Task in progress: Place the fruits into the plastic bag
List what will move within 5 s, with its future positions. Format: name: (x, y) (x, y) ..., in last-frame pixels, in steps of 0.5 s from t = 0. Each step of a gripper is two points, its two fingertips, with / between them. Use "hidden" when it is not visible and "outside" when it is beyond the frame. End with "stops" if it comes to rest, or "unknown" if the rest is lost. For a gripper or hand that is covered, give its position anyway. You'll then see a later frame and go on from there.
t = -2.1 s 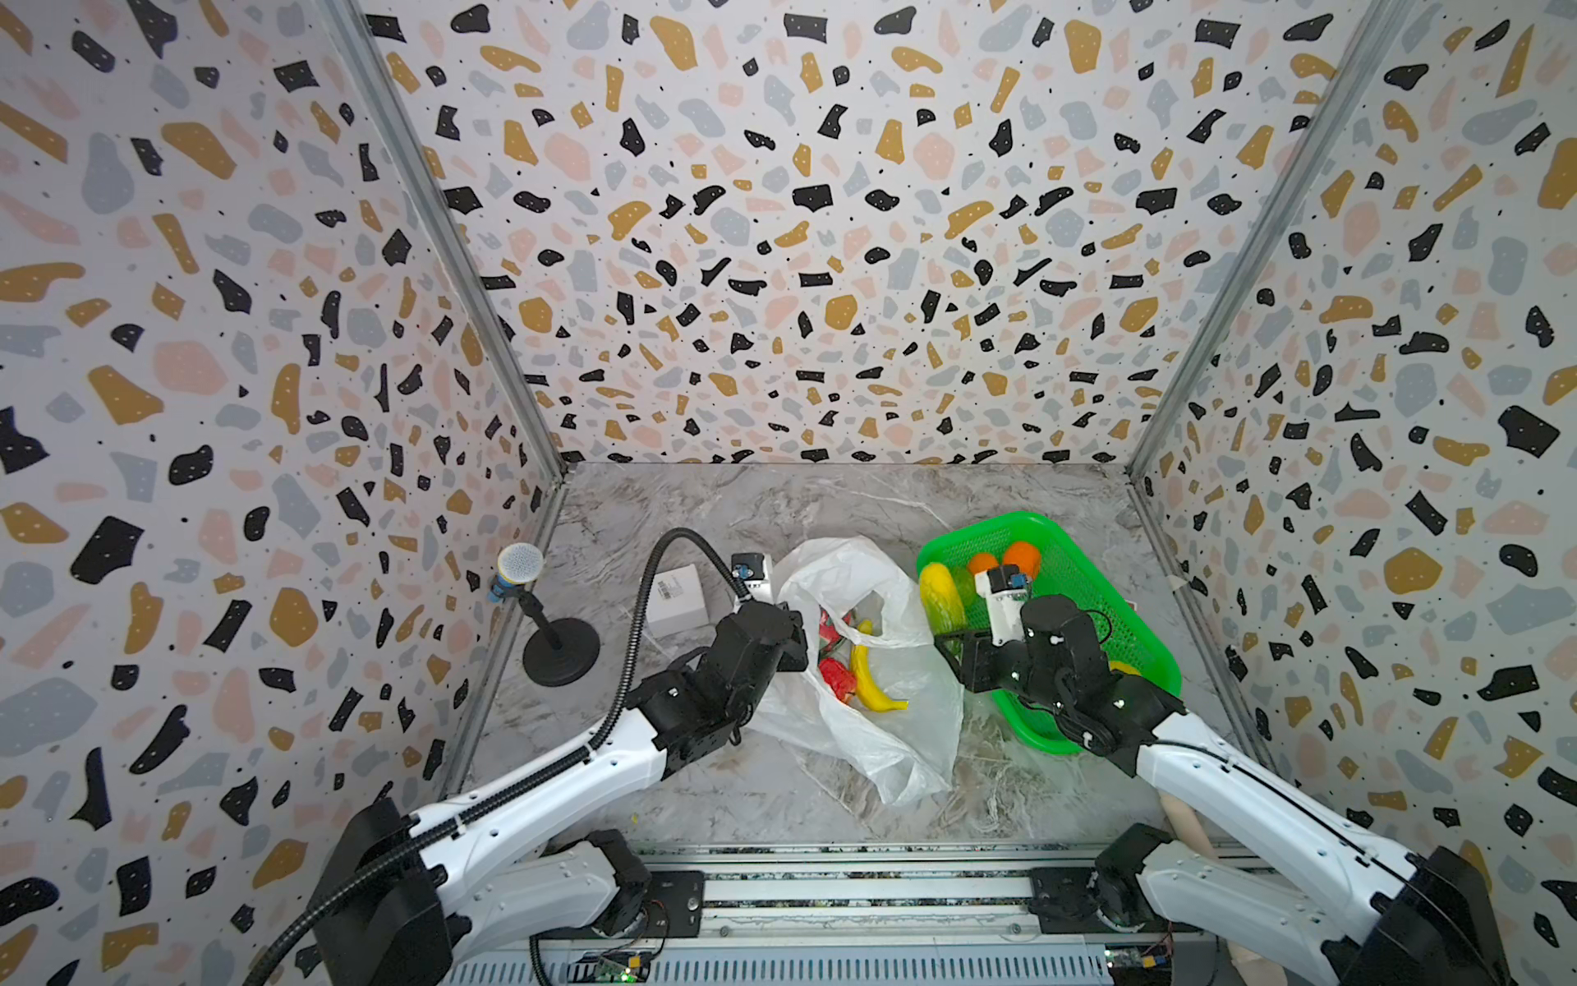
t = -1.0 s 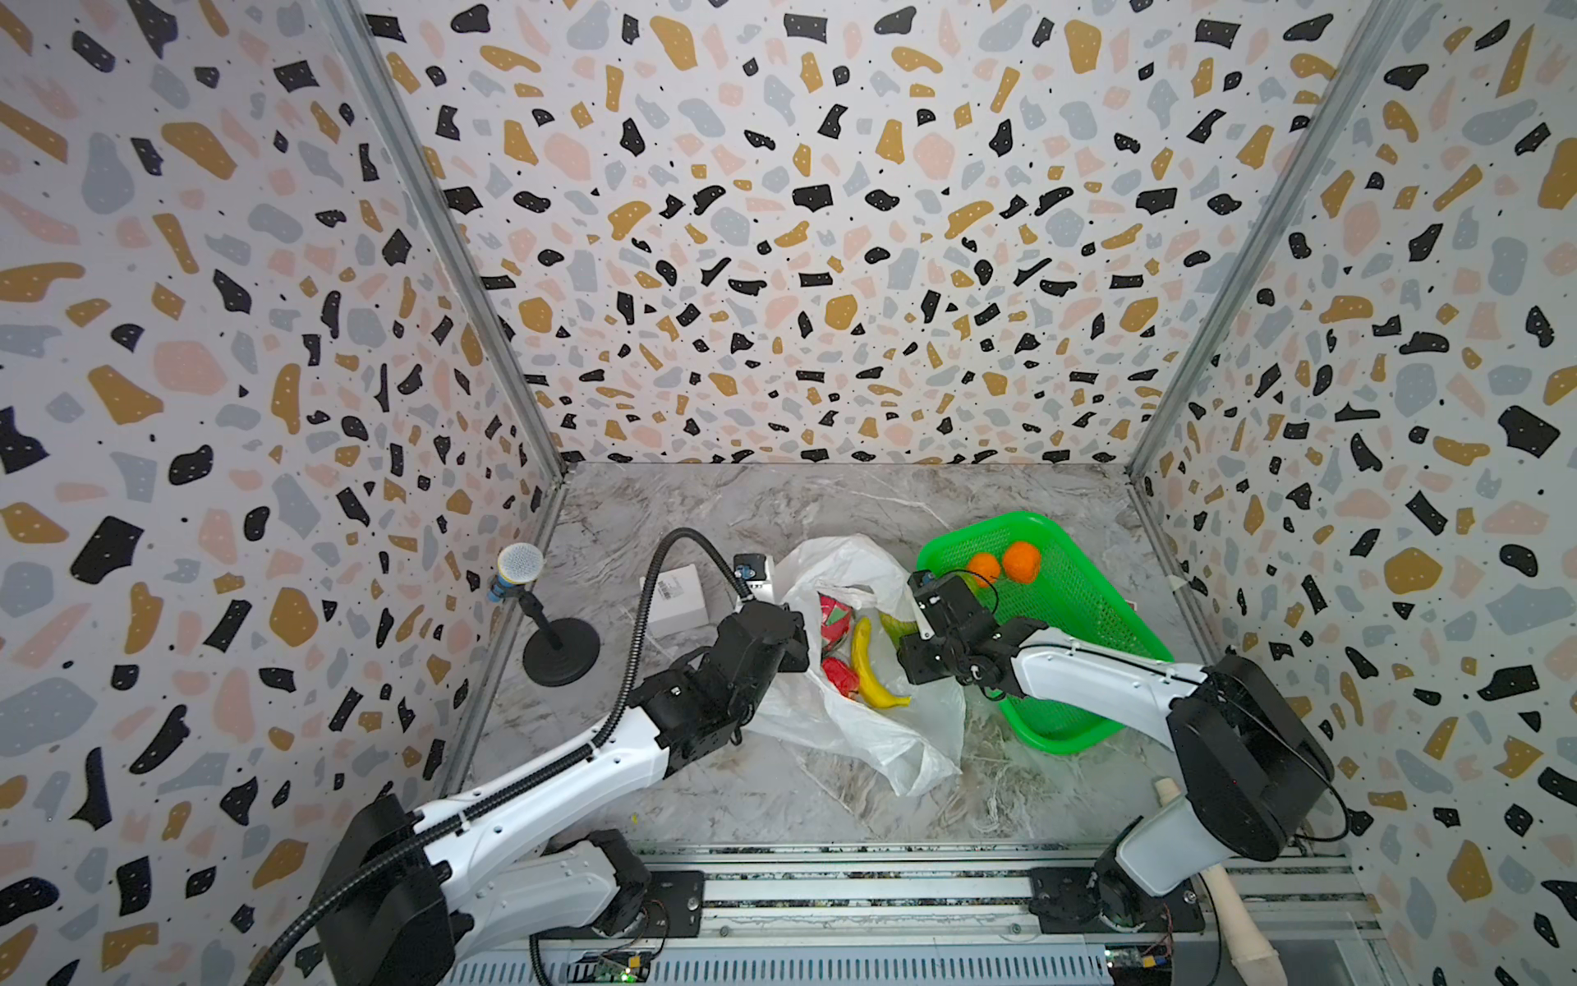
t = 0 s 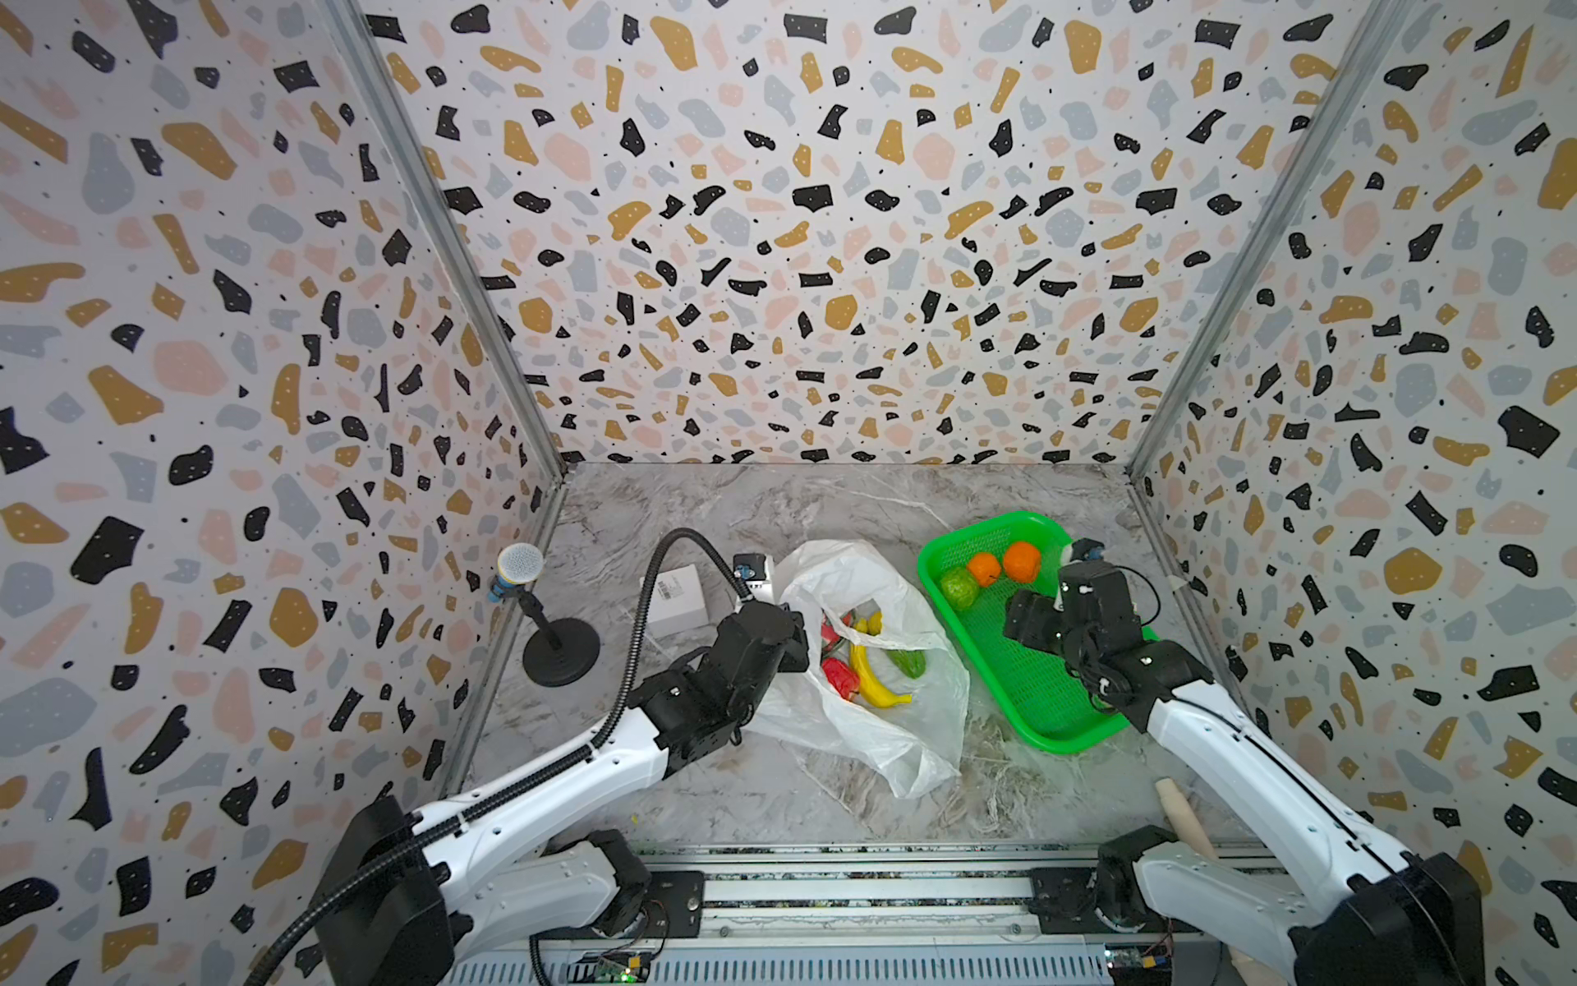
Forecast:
yellow lemon: hidden (1116, 685) (1099, 675) (1077, 658) (1077, 653) hidden (1078, 652) (1060, 645) (914, 619) (845, 674) (813, 678)
right gripper: (1005, 634)/(1018, 594) (1059, 644)/(1081, 603) (1055, 648)/(1078, 609) (1041, 636)/(1063, 599) (1046, 644)/(1069, 606) (1042, 646)/(1064, 612) (1048, 643)/(1071, 609) (1036, 643)/(1062, 610) (899, 641)/(931, 619) (839, 694)/(861, 662) (803, 685)/(818, 656)

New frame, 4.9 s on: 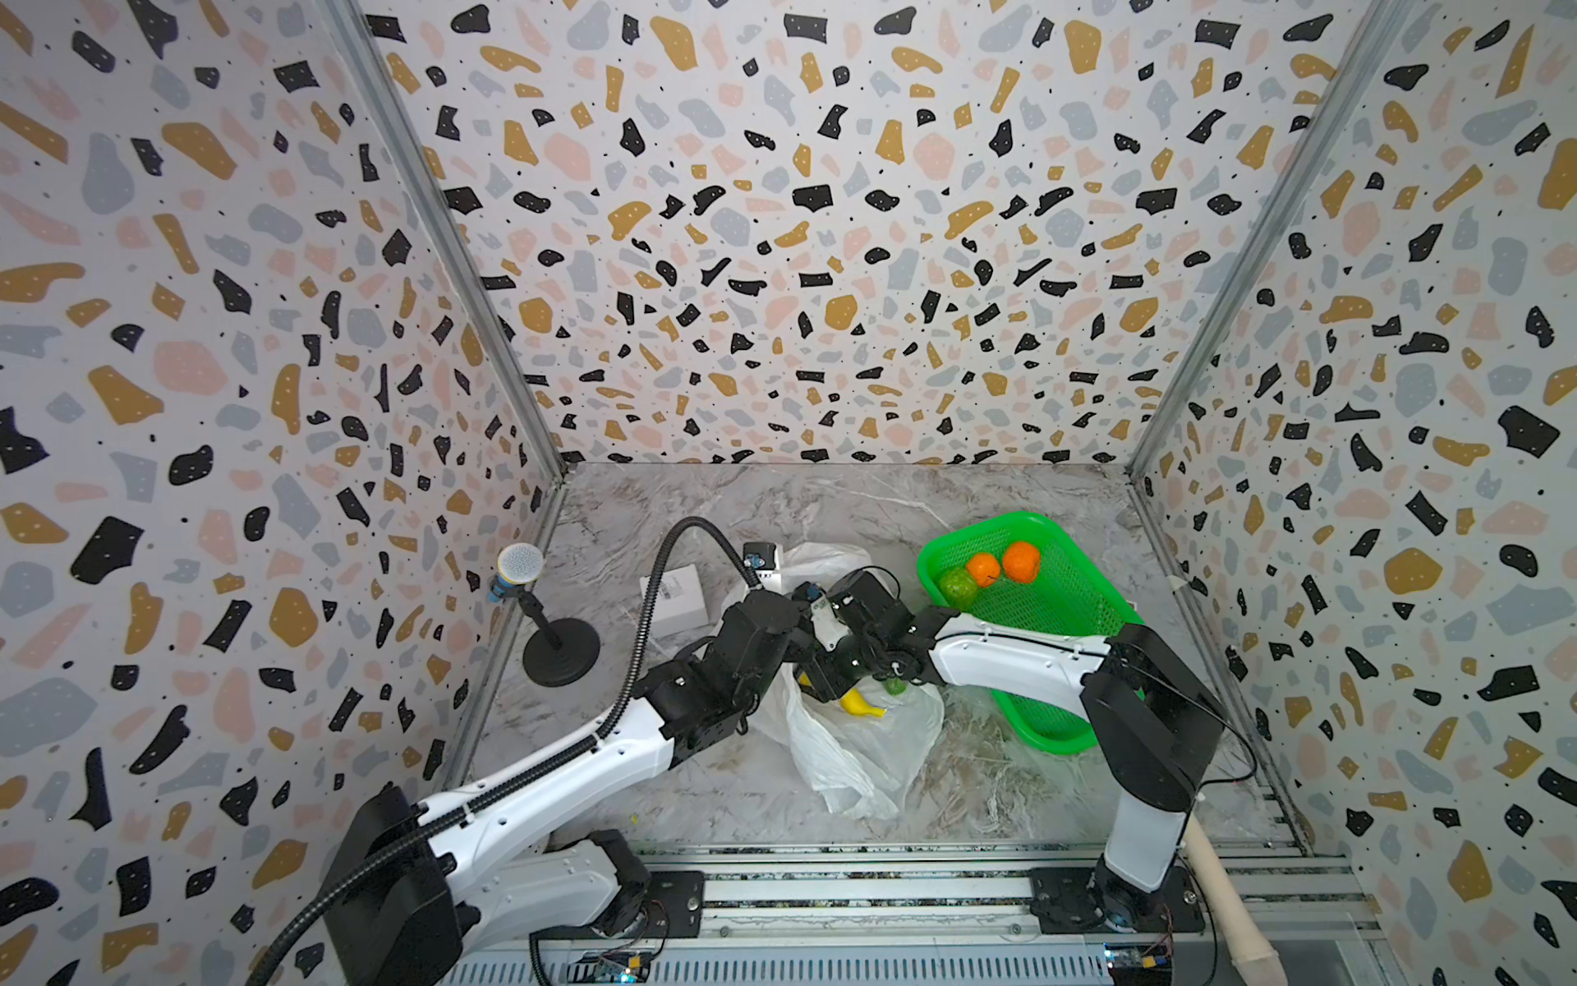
small green fruit: (959, 589) (959, 589) (959, 589) hidden hidden (959, 589) (959, 589) (963, 581) (949, 576) (853, 651) hidden
right gripper: (803, 688)/(818, 658) (803, 675)/(816, 646) (826, 656)/(834, 629) (847, 647)/(854, 620) (922, 609)/(922, 581) (958, 588)/(981, 559) (941, 582)/(968, 555) (942, 580)/(971, 556) (932, 586)/(960, 560) (831, 676)/(862, 645) (809, 690)/(836, 663)

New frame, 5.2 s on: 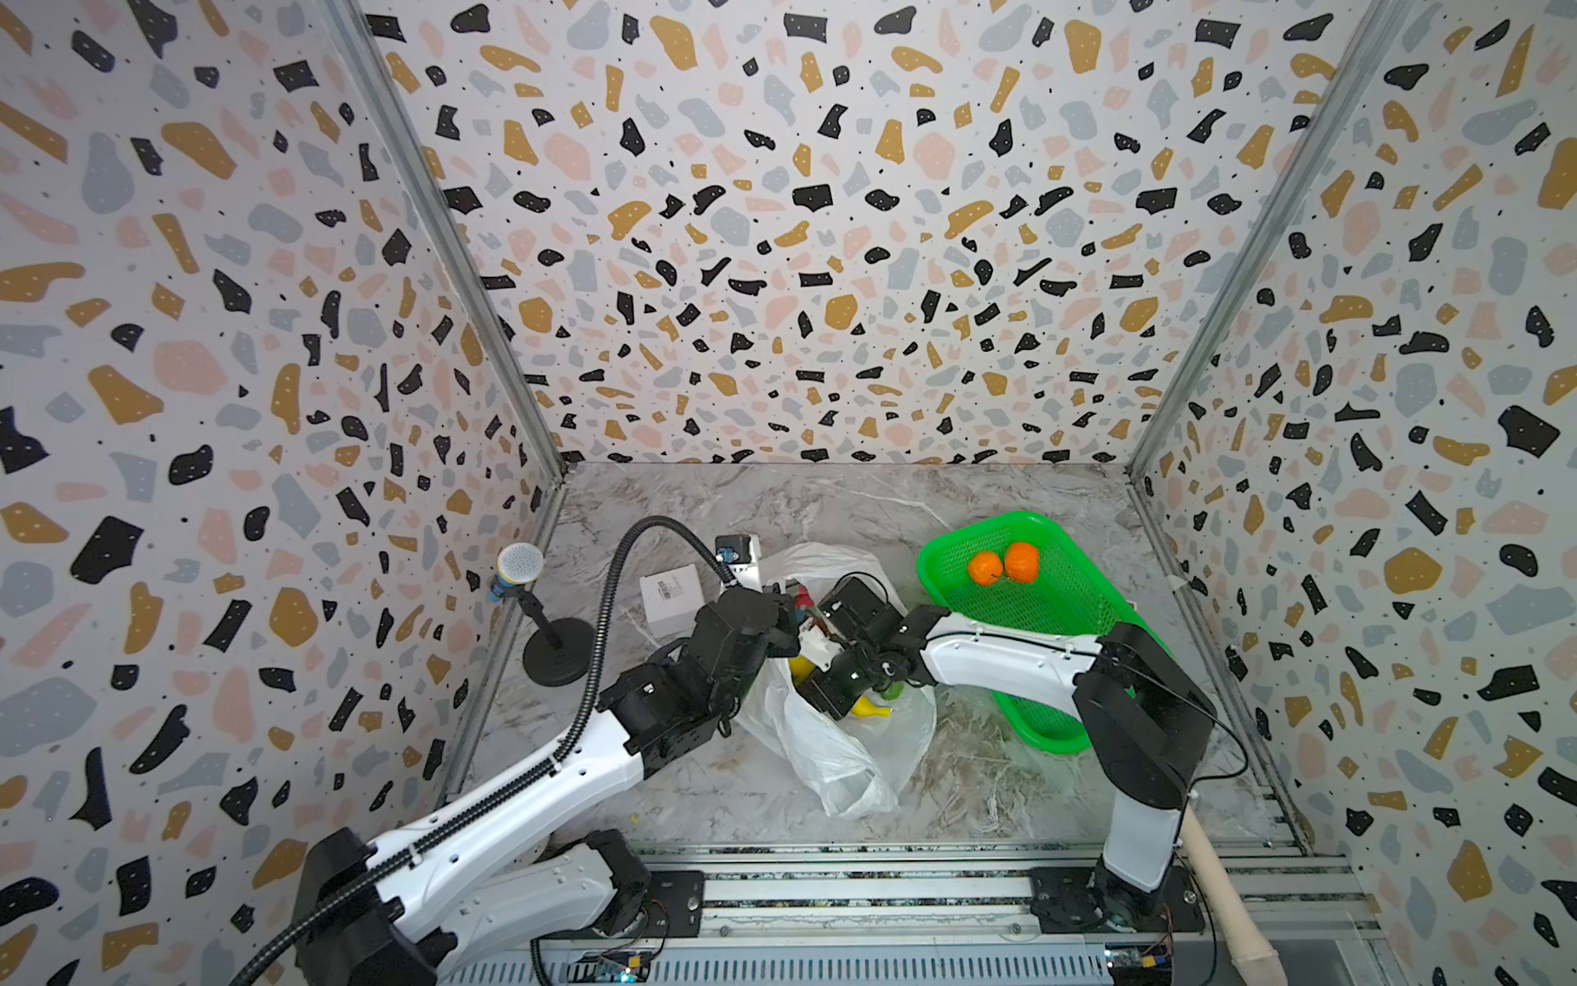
small orange: (986, 569) hidden hidden (982, 567) (980, 566) (976, 560) (947, 573) (877, 643) hidden (825, 698) (825, 698)
right gripper: (801, 695)/(825, 670) (860, 646)/(855, 626) (950, 583)/(955, 552) (972, 573)/(998, 543) (970, 566)/(998, 540) (966, 563)/(995, 538) (935, 584)/(964, 559) (848, 670)/(873, 643) (818, 686)/(836, 661) (867, 639)/(870, 613) (988, 572)/(995, 540)

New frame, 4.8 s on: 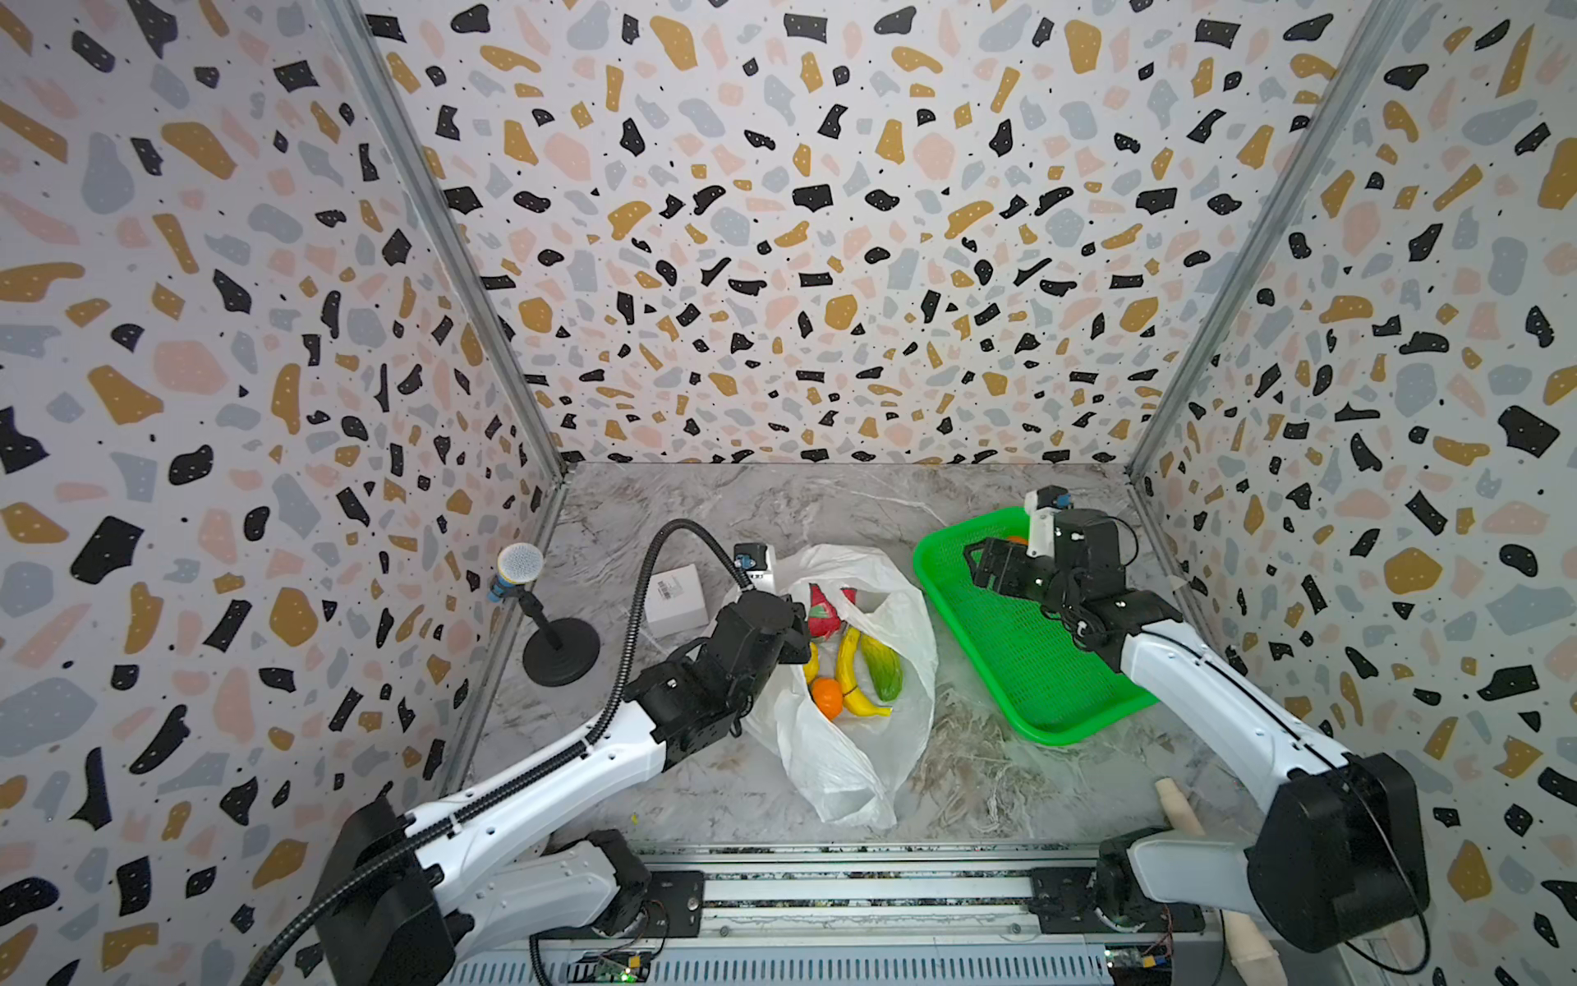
white plastic bag: (845, 678) (845, 678) (845, 678) (845, 678) (844, 677) (838, 675) (843, 675) (843, 675) (842, 675) (838, 672) (849, 625)
yellow-green papaya: (880, 663) (880, 663) (880, 663) (880, 663) (880, 664) (880, 666) (880, 666) (880, 666) (880, 666) (878, 660) (851, 569)
large orange: (1013, 557) (1013, 557) (1013, 555) (985, 565) (867, 605) (830, 644) (825, 648) (825, 648) (825, 648) (825, 648) hidden
yellow banana: (853, 678) (853, 678) (853, 678) (853, 678) (853, 678) (853, 678) (853, 678) (853, 678) (853, 678) (852, 674) (846, 608)
left gripper: (801, 631)/(806, 638) (800, 634)/(805, 641) (796, 636)/(801, 643) (796, 636)/(801, 643) (797, 636)/(802, 643) (789, 634)/(794, 641) (791, 634)/(796, 641) (791, 634)/(796, 641) (791, 634)/(796, 641) (793, 630)/(798, 638) (817, 579)/(822, 586)
right gripper: (971, 577)/(968, 545) (1014, 563)/(1036, 532) (1003, 552)/(1030, 525) (975, 564)/(1005, 540) (857, 622)/(888, 597) (824, 661)/(848, 634) (837, 665)/(852, 638) (898, 721)/(908, 701) (918, 733)/(923, 707) (903, 697)/(908, 688) (889, 582)/(894, 575)

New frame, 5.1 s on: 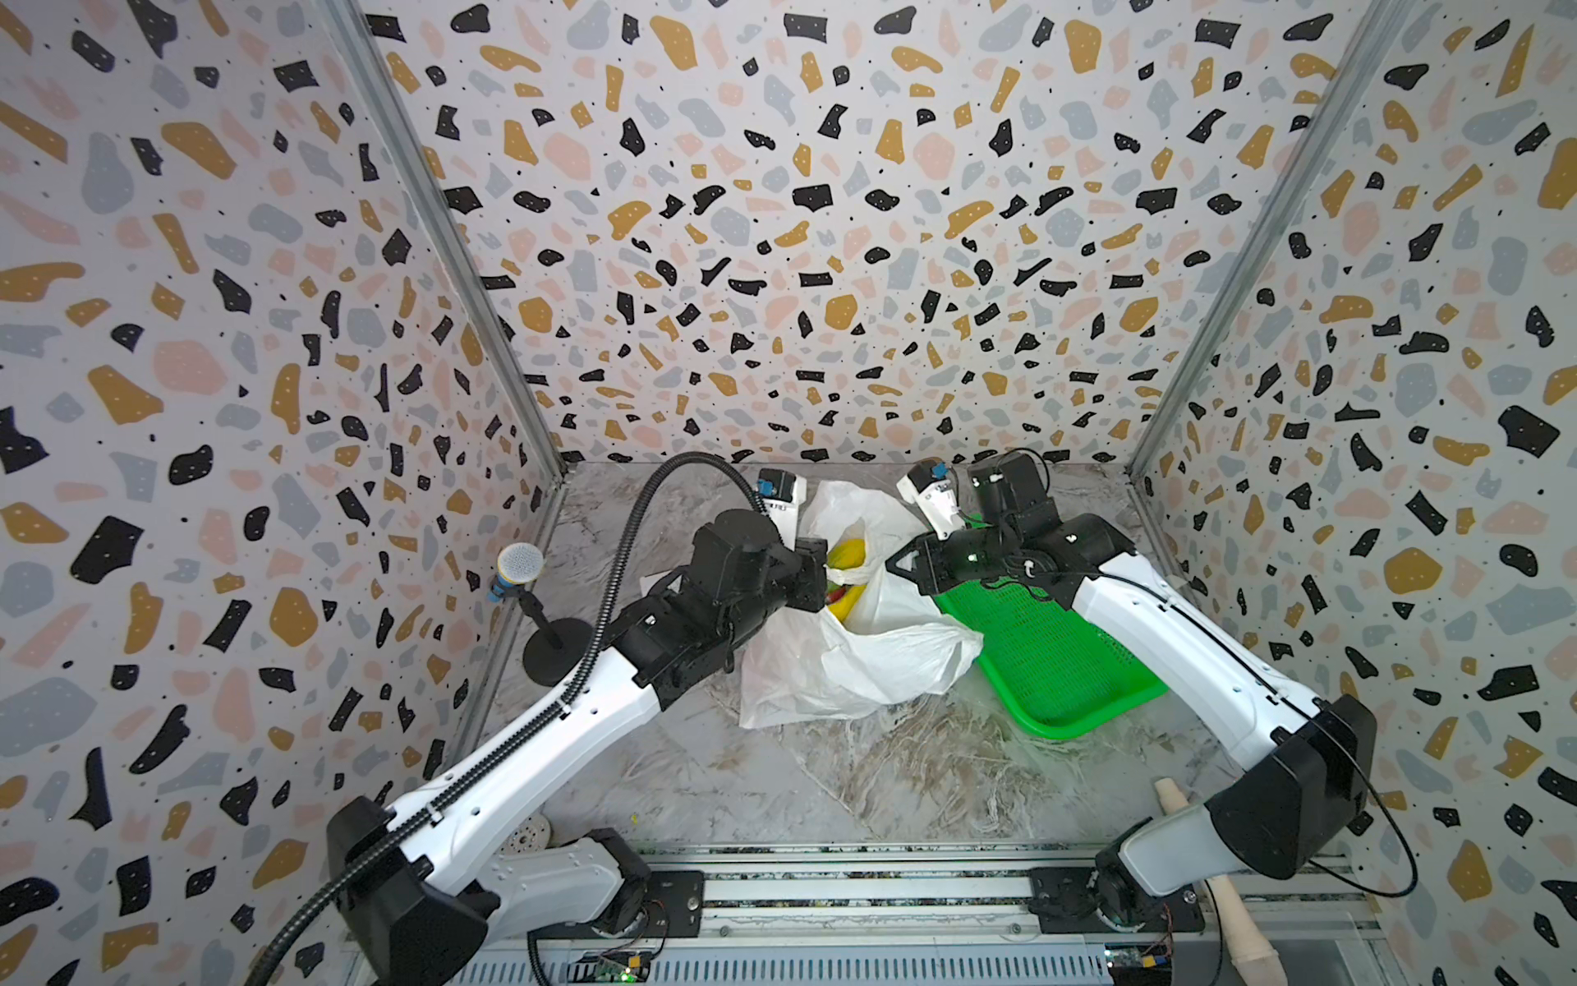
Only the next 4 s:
white plastic bag: (850, 619) (894, 622) stops
red dragon fruit: (833, 594) (856, 600) (880, 604) hidden hidden hidden hidden hidden hidden
left gripper: (821, 572)/(825, 579) (832, 587)/(837, 594) (839, 573)/(845, 586) (787, 484)/(796, 535) (683, 513)/(707, 555) (661, 553)/(690, 578) (651, 586)/(685, 606) (640, 605)/(675, 621) (631, 611)/(663, 624)
right gripper: (887, 567)/(892, 560) (923, 538)/(928, 530) (983, 559)/(986, 545) (1007, 554)/(1014, 528) (1055, 532)/(1057, 491) (1052, 612)/(1068, 578) (1045, 645)/(1069, 622) (1040, 658)/(1068, 641) (1037, 653)/(1064, 636)

